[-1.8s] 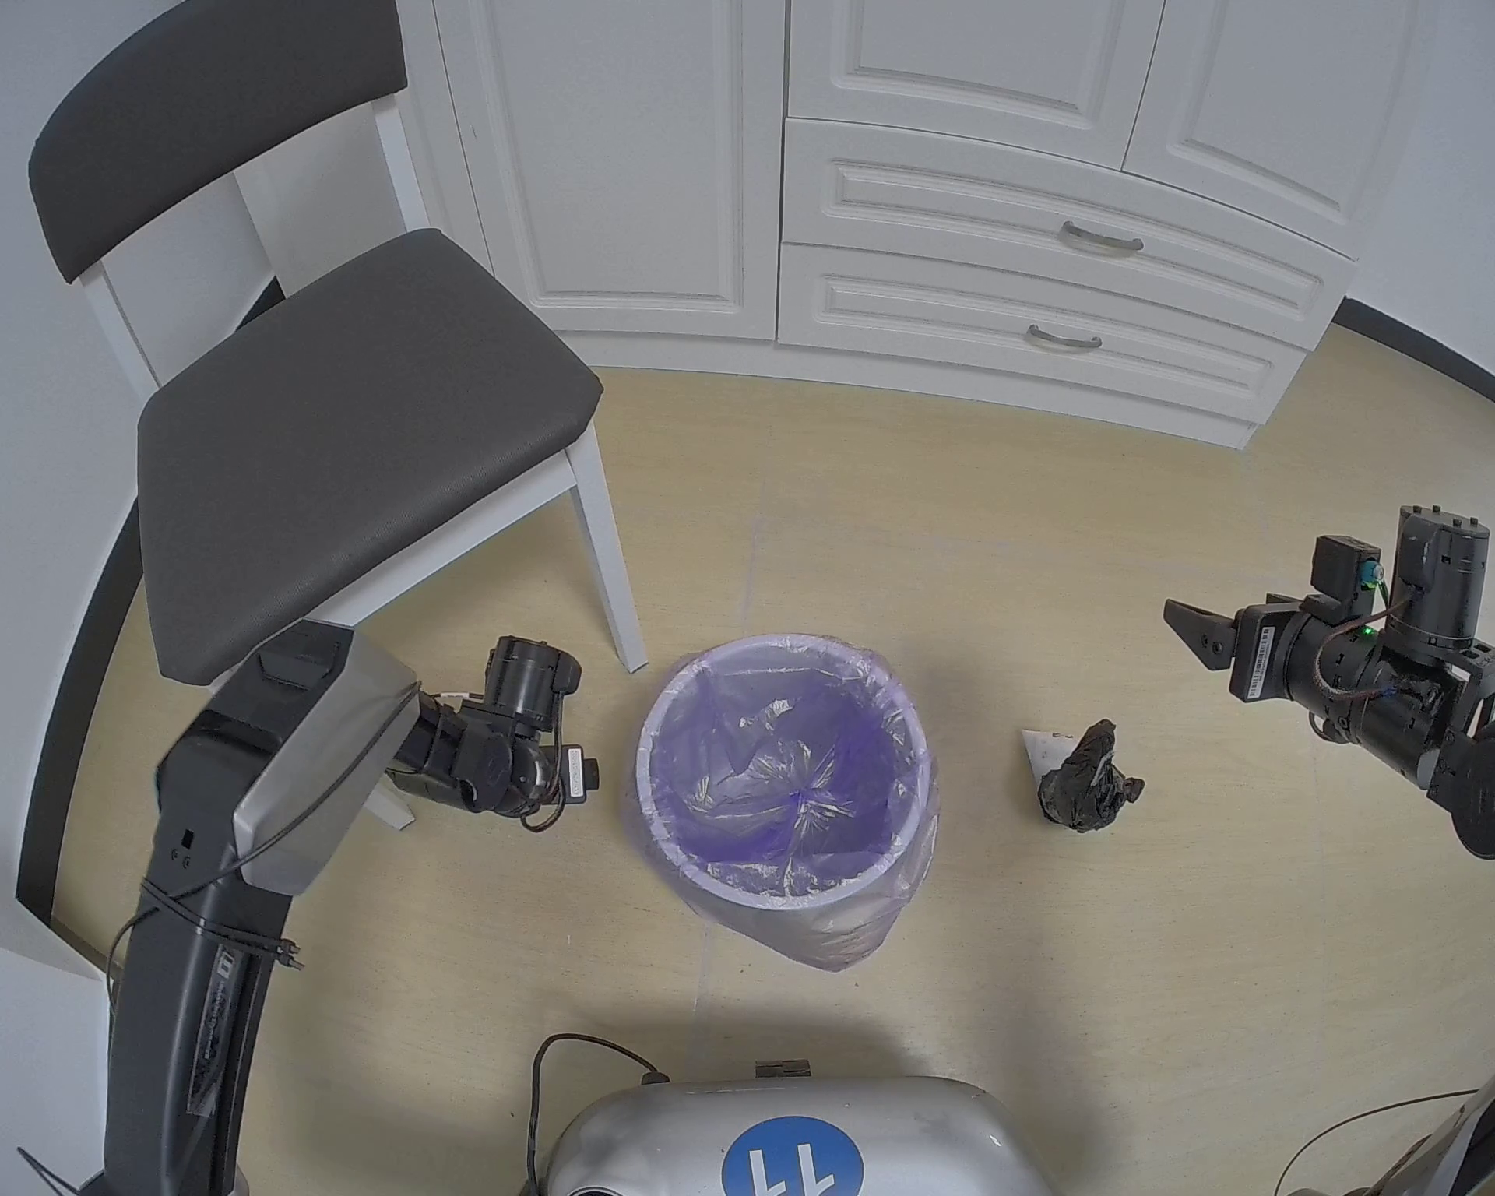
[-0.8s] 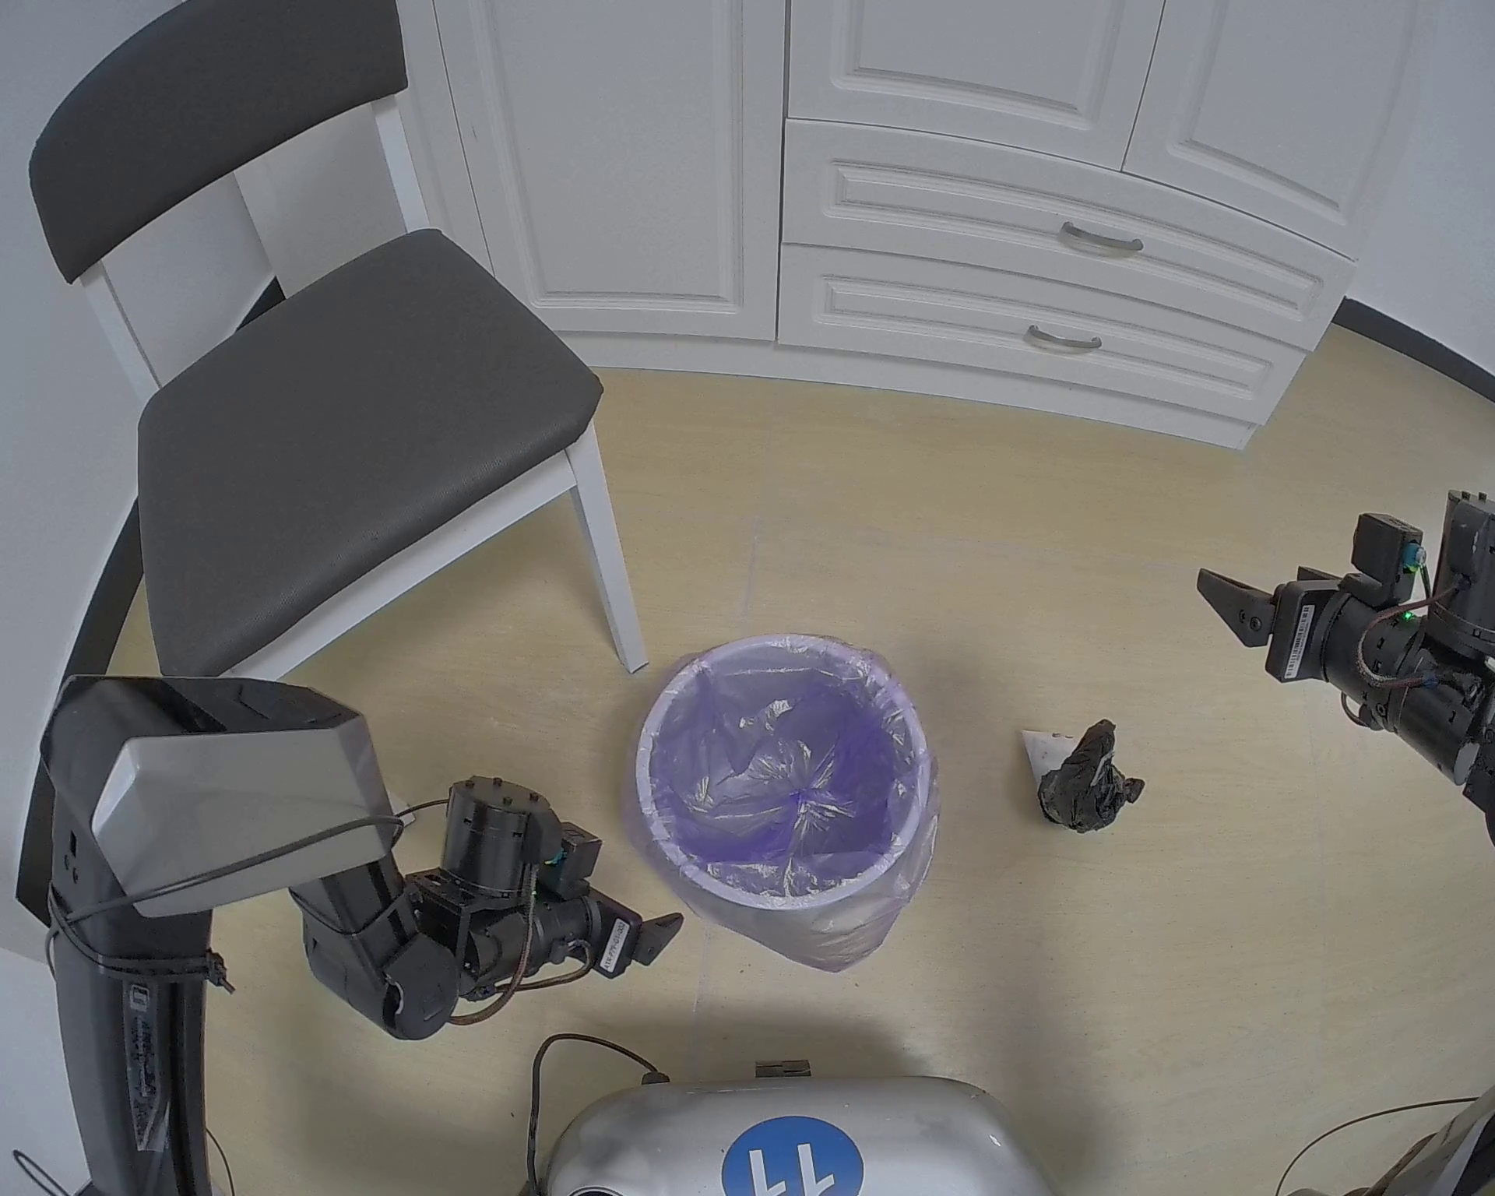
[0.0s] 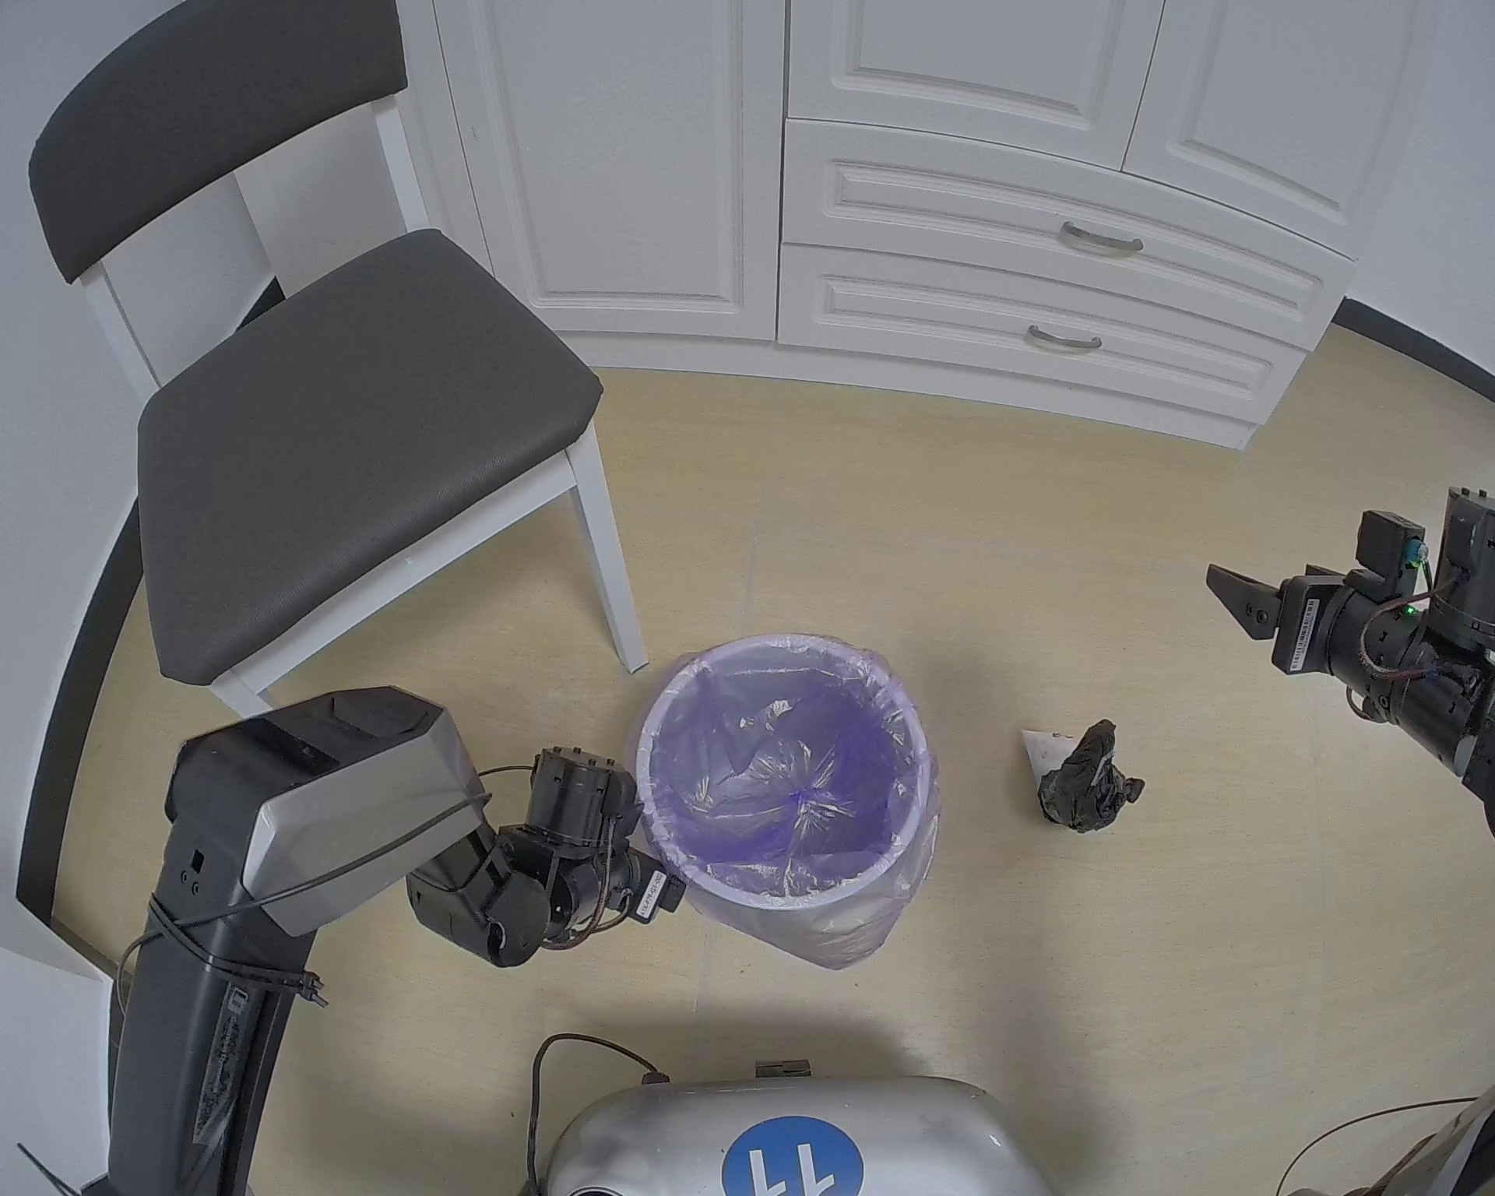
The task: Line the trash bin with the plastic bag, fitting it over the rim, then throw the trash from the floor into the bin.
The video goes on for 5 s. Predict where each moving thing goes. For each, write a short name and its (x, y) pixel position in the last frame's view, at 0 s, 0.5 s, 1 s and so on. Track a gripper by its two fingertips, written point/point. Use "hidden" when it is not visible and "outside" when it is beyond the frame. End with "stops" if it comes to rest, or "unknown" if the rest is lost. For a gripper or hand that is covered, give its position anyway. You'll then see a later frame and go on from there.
robot's left gripper: (592, 829)/(681, 874) (566, 839)/(655, 886) (490, 801)/(585, 844) (522, 767)/(618, 796) (554, 759)/(645, 784) (568, 775)/(657, 795) (550, 805)/(642, 814) (501, 795)/(599, 795) (541, 827)/(643, 834) (560, 840)/(659, 851) (498, 816)/(593, 831)

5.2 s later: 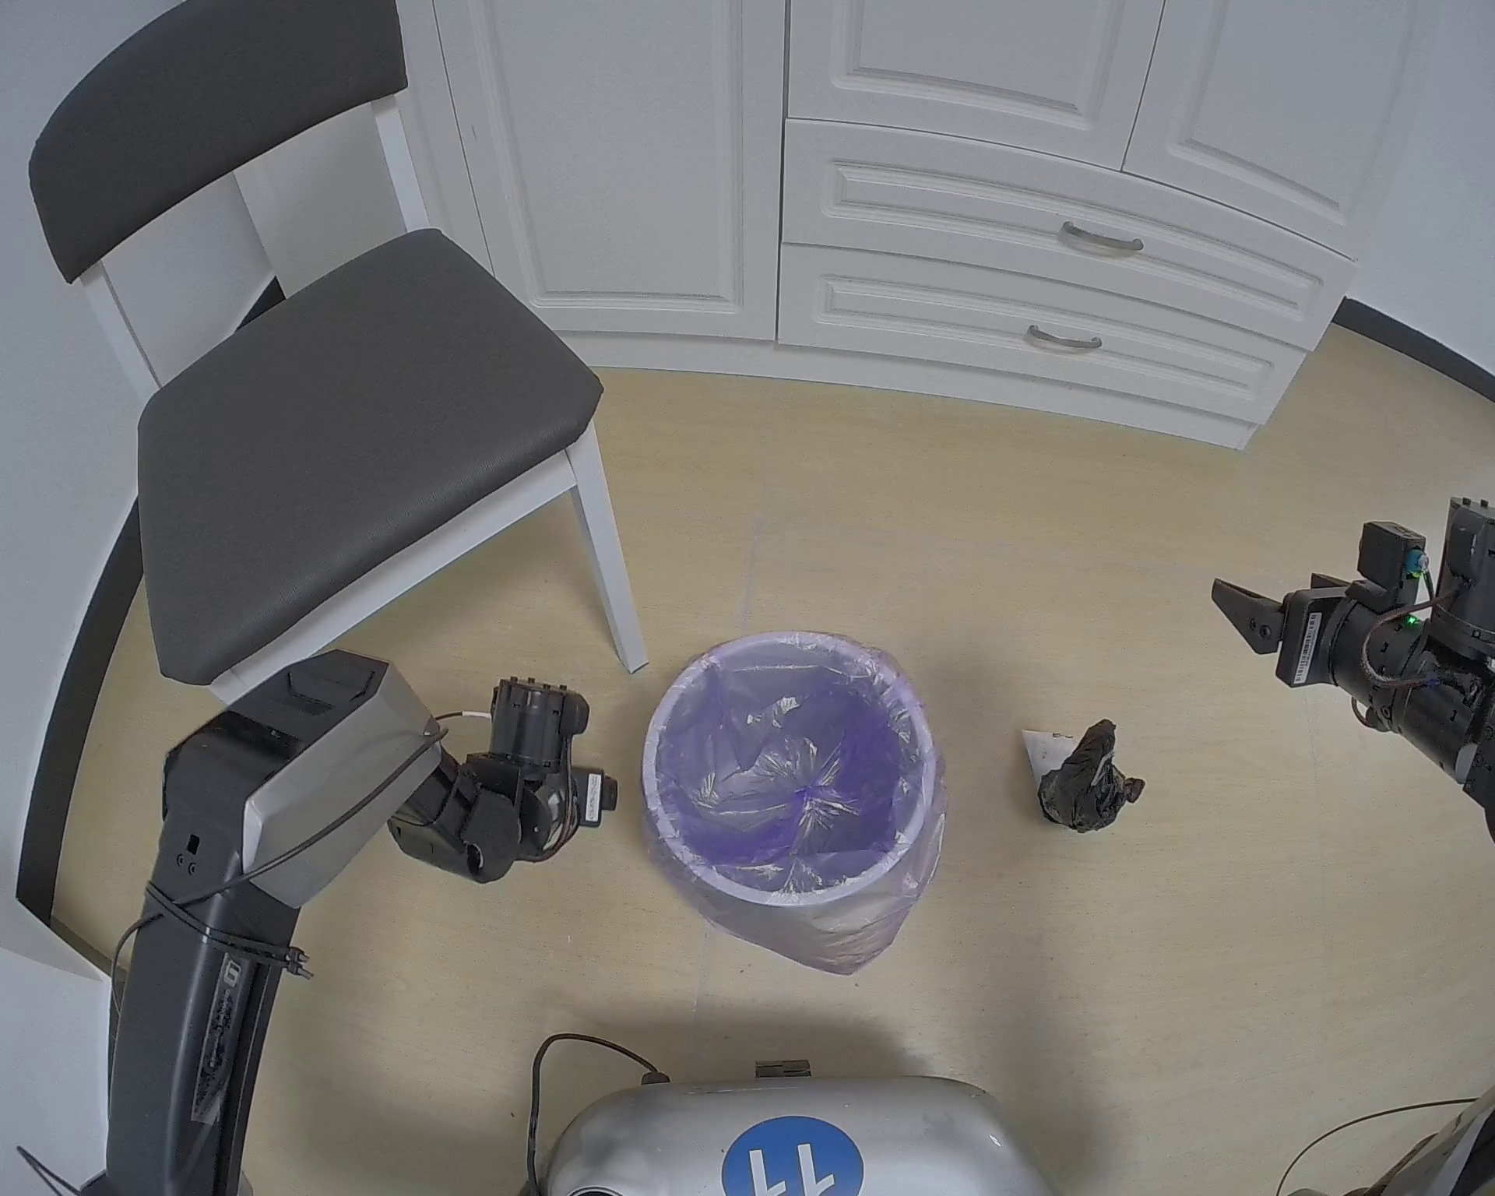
robot's left gripper: (508, 771)/(602, 782) (553, 758)/(643, 770) (556, 781)/(644, 790) (504, 774)/(598, 779) (482, 758)/(593, 774) (454, 740)/(580, 764) (391, 740)/(519, 759) (338, 771)/(465, 796) (342, 723)/(467, 756) (233, 681)/(372, 722) (195, 662)/(329, 699)
robot's right gripper: (1220, 589)/(1314, 583) (1210, 601)/(1304, 594) (1204, 613)/(1298, 603) (1220, 600)/(1313, 591) (1252, 580)/(1344, 573) (1283, 649)/(1377, 604) (1284, 738)/(1379, 666) (1261, 769)/(1353, 715) (1318, 726)/(1420, 666) (1321, 713)/(1423, 657) (1314, 696)/(1406, 671)

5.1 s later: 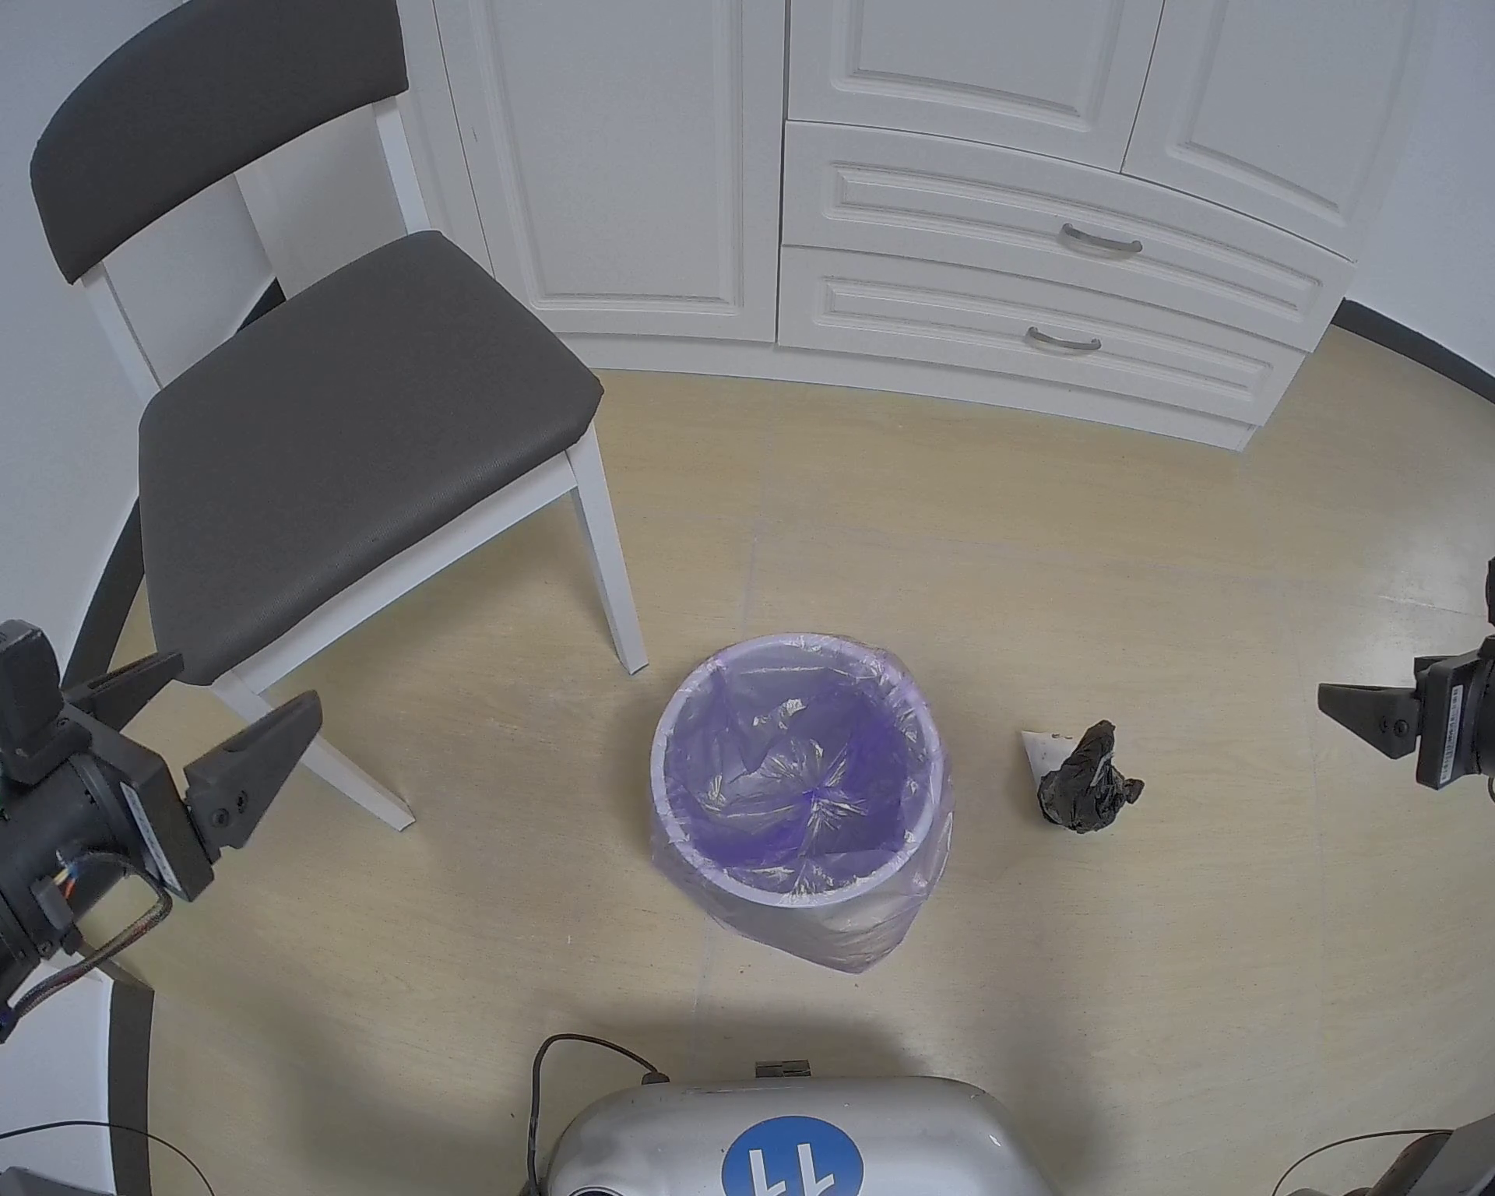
robot's left gripper: (180, 661)/(312, 700) (150, 683)/(273, 714) (177, 708)/(301, 718) (184, 719)/(311, 733) (183, 725)/(311, 747) (179, 729)/(306, 755) stops
robot's right gripper: (1326, 696)/(1417, 669) (1427, 682)/(1492, 654) (1296, 717)/(1387, 703) (1204, 738)/(1304, 725) (1134, 767)/(1231, 756) (1092, 744)/(1181, 743) (1077, 768)/(1160, 776) (1061, 747)/(1136, 771) (1060, 759)/(1134, 784) (1090, 780)/(1103, 784) (1116, 751)/(1120, 752)

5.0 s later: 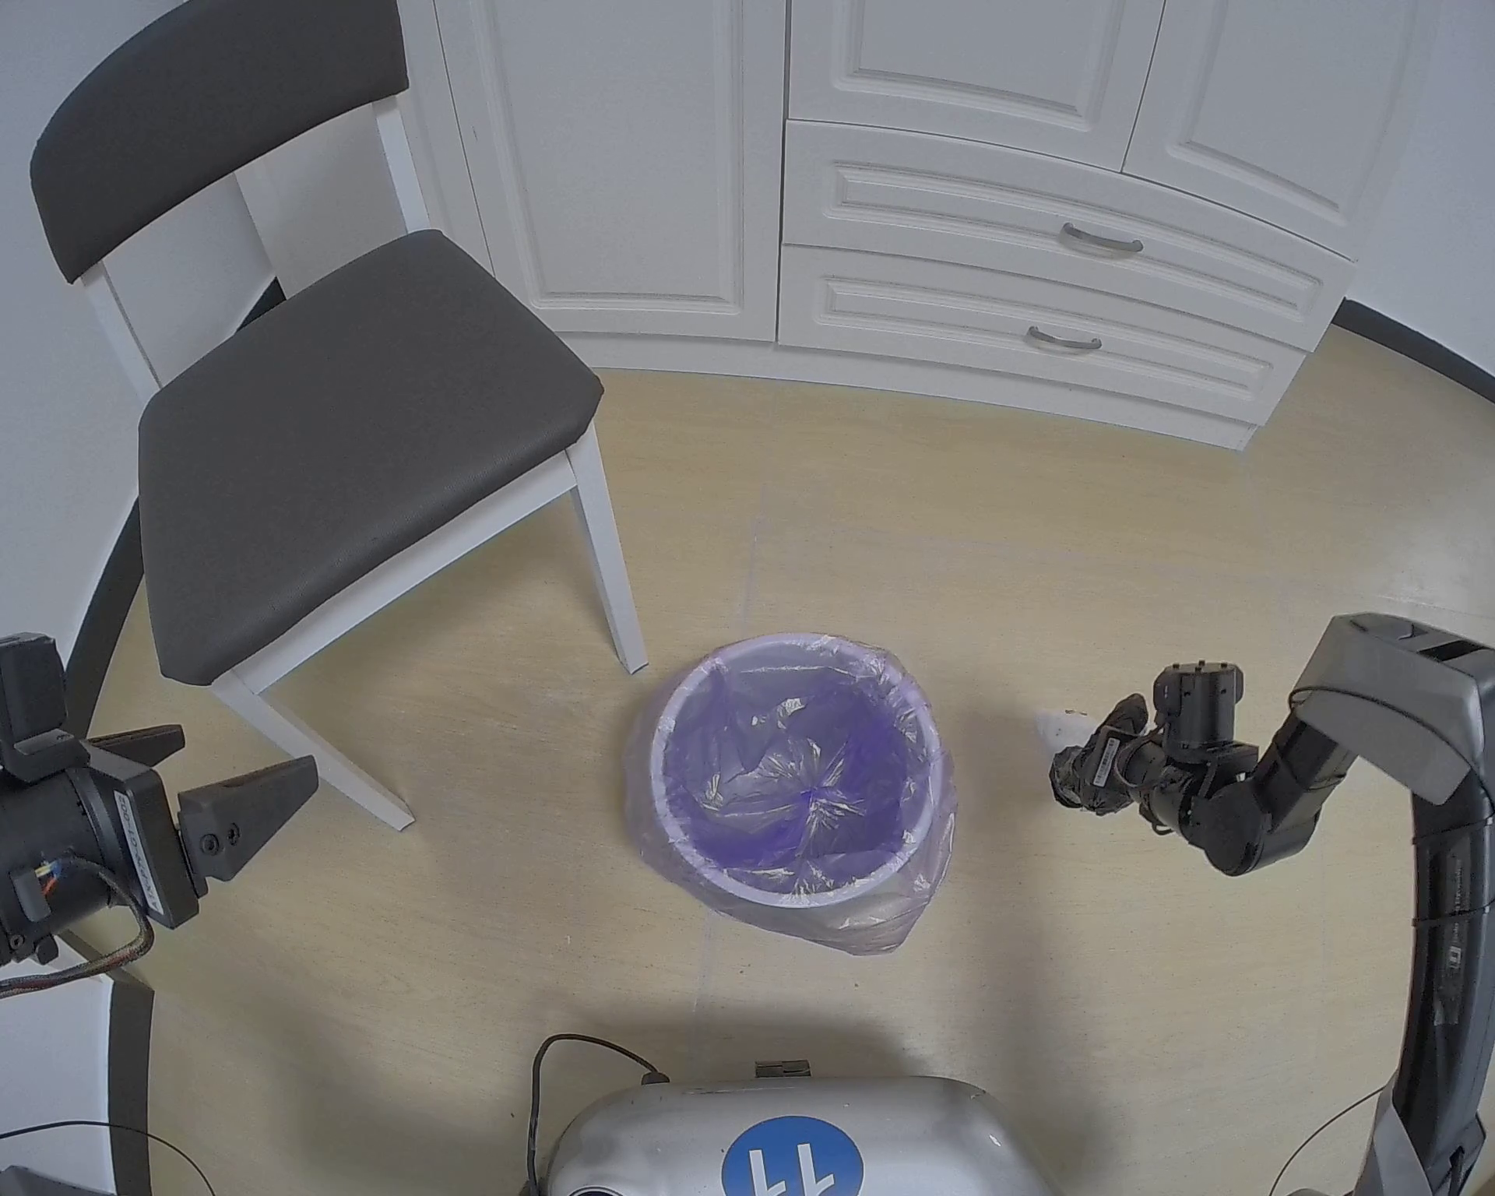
crumpled black wrapper with white label: (1098, 755) (1045, 727) (993, 699) (932, 689) (839, 744) (784, 784) (800, 792) (820, 775) (820, 760) (819, 780) (818, 800)
robot's left gripper: (181, 737)/(309, 765) (158, 722)/(283, 760) (83, 669)/(191, 710) (37, 654)/(148, 710) outside/(101, 714) outside/(77, 689) outside/(88, 707) outside/(95, 718) stops
robot's right gripper: (1116, 751)/(1120, 752) (1169, 645)/(1174, 645) (1109, 641)/(1116, 639) (951, 687)/(959, 684) (808, 711)/(816, 713) (787, 745)/(796, 747) (810, 756)/(817, 758) (830, 749)/(837, 751) (828, 717)/(835, 720) (845, 801)/(852, 802) (797, 778)/(803, 781)

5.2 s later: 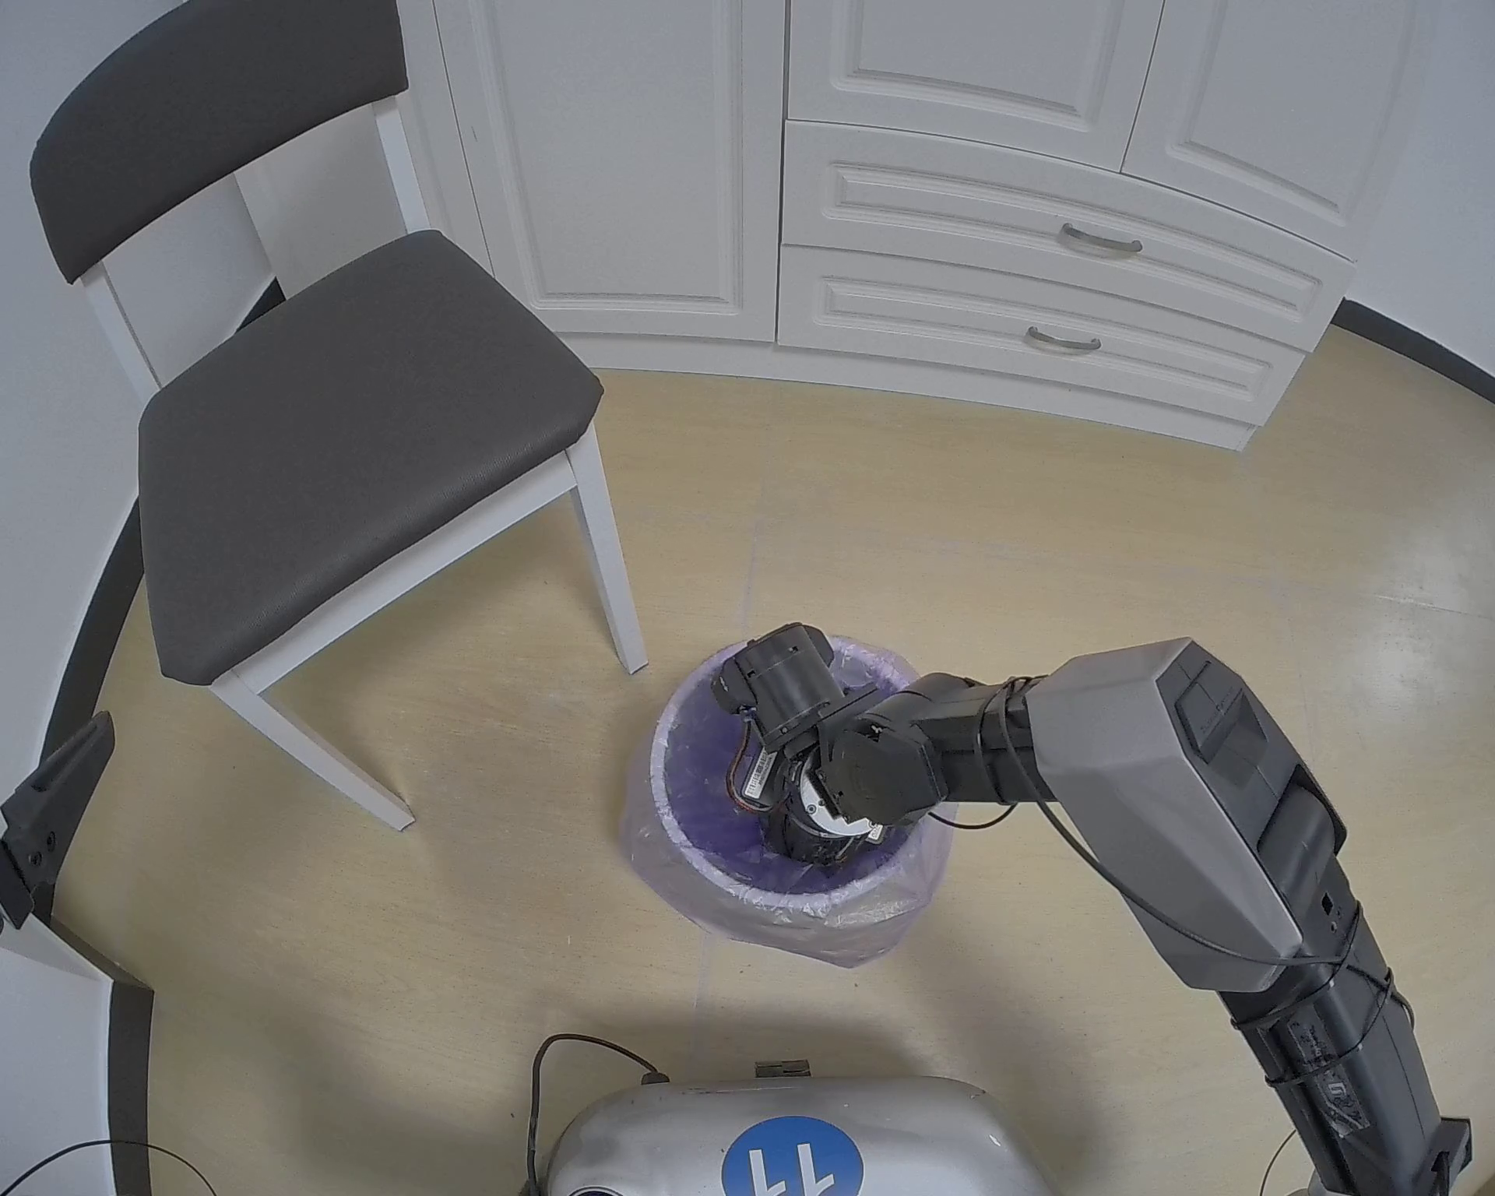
crumpled black wrapper with white label: (818, 808) (825, 787) (835, 777) (808, 799) (803, 817) stops
robot's left gripper: outside/(105, 717) outside/(107, 719) outside/(109, 722) outside/(106, 719) outside/(106, 718) outside/(106, 718) outside/(106, 718) outside/(105, 718) (8, 658)/(124, 734) (84, 673)/(215, 749) (116, 700)/(250, 781)
robot's right gripper: (806, 789)/(812, 792) (848, 747)/(855, 749) (869, 714)/(875, 716) (810, 771)/(817, 773) (805, 796)/(811, 798) (836, 793)/(842, 795) (817, 780)/(839, 789) (769, 752)/(870, 799) (749, 685)/(858, 743) (800, 657)/(926, 703) (836, 715)/(969, 708)

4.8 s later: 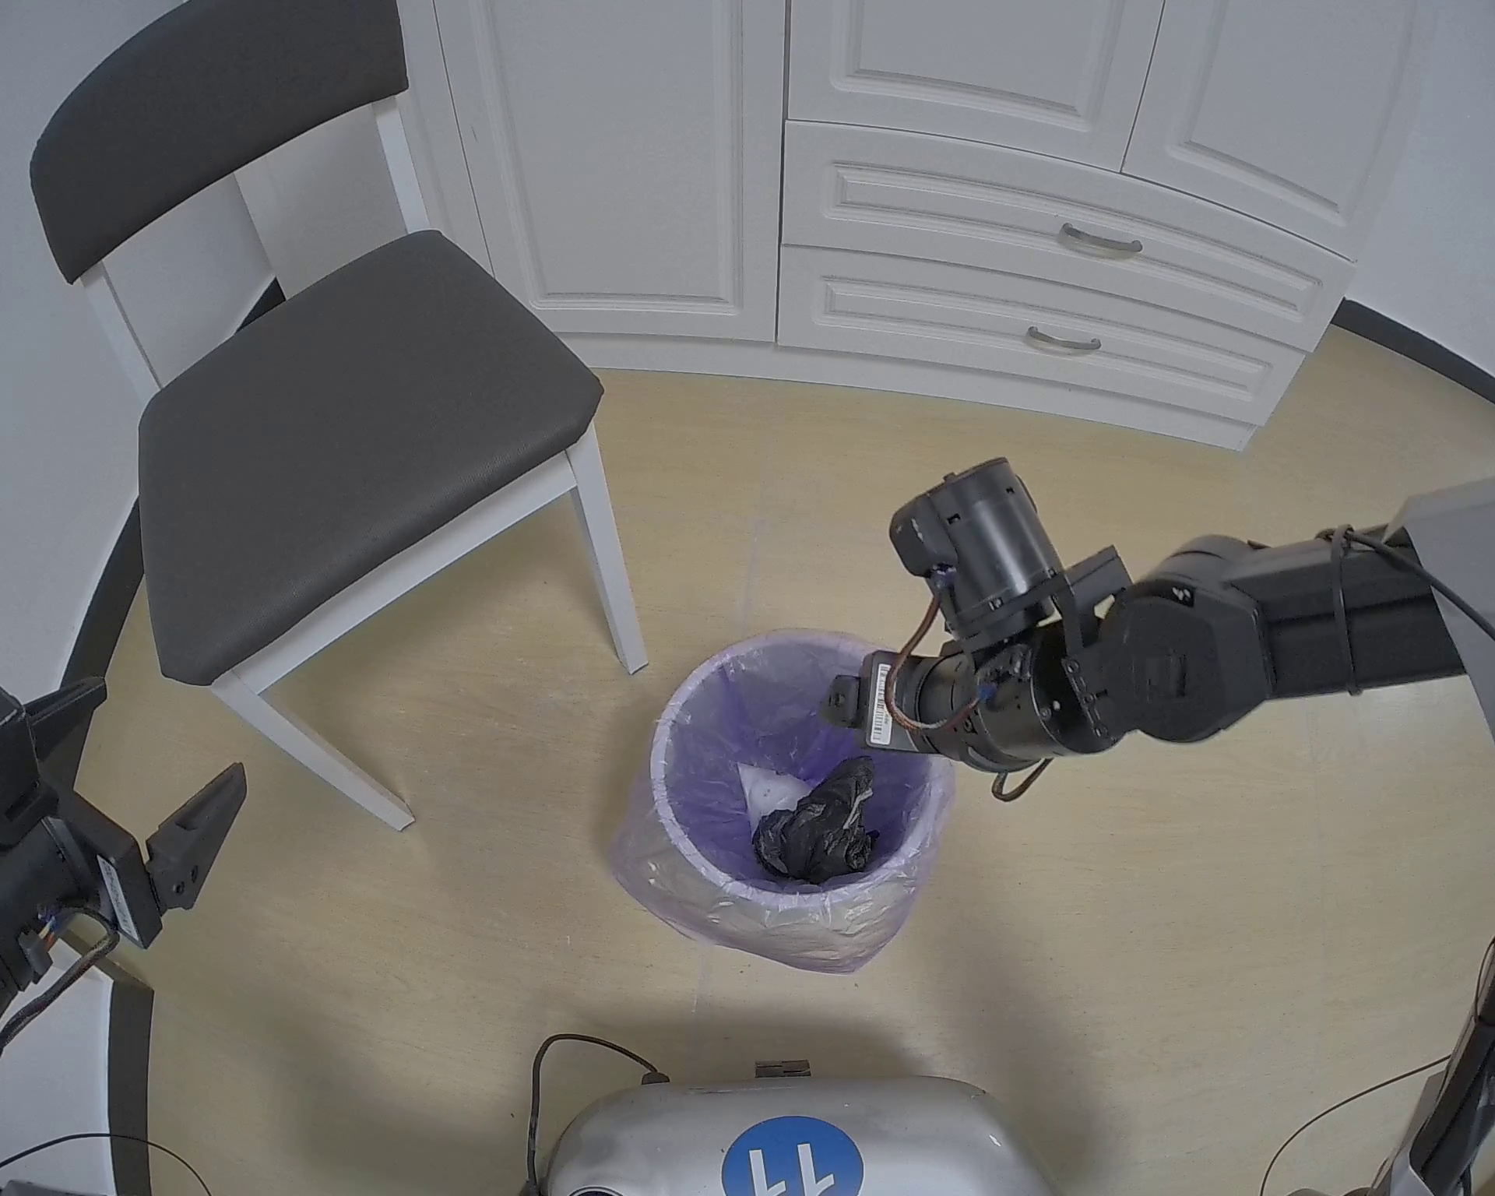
robot's left gripper: (103, 690)/(236, 770) (169, 732)/(307, 818) (224, 666)/(374, 713) (228, 643)/(376, 674) (177, 566)/(305, 569) (47, 657)/(153, 654) outside outside outside outside outside
robot's right gripper: (832, 712)/(967, 728) (879, 709)/(1009, 666) (1036, 661)/(1157, 619) (1177, 682)/(1286, 666) (1260, 616)/(1362, 624) (1368, 502)/(1459, 539) (1488, 519)/outside outside outside outside outside

